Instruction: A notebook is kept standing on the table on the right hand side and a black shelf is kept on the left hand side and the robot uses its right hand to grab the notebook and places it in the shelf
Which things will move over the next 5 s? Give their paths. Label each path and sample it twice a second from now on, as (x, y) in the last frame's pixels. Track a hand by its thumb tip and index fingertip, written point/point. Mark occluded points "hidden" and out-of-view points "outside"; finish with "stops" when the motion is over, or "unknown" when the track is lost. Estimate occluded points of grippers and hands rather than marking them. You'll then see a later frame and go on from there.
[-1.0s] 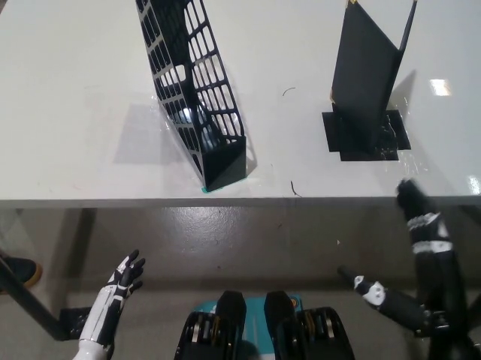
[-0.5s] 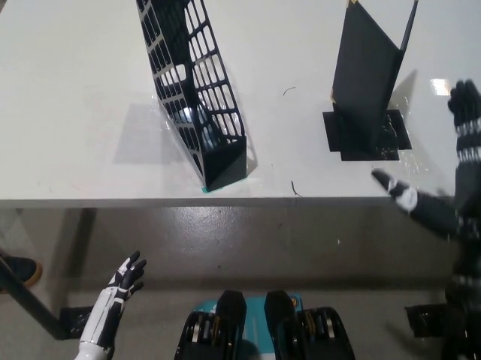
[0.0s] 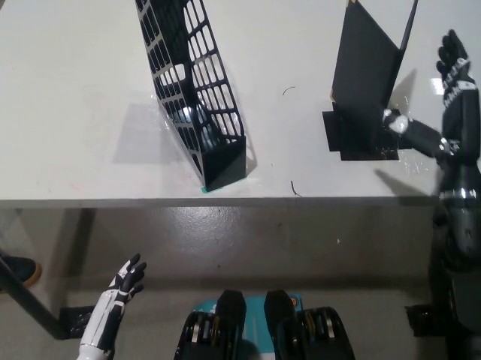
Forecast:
black notebook: (369, 70) (369, 70) (355, 68) (354, 53) (359, 24) (332, 12) (259, 0) (225, 6) (227, 29) (208, 45) (196, 65)
left robot hand: (143, 286)/(139, 254) (143, 288)/(139, 256) (143, 289)/(140, 258) (144, 290)/(140, 258) (144, 291)/(140, 260) (144, 292)/(140, 261) (144, 292)/(141, 261) (144, 292)/(141, 261) (145, 295)/(142, 263) (147, 297)/(144, 264) (148, 298)/(146, 266)
right robot hand: (382, 113)/(452, 31) (349, 78)/(414, 25) (372, 44)/(412, 27) (390, 13)/(422, 15) outside outside outside outside outside outside outside

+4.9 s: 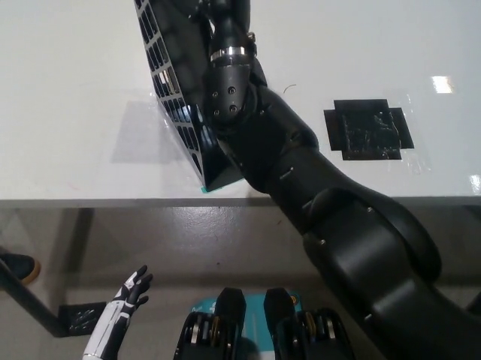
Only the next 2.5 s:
black notebook: (198, 61) (189, 81) stops
right robot hand: outside outside outside outside (349, 163)/(437, 75) (332, 261)/(391, 183)

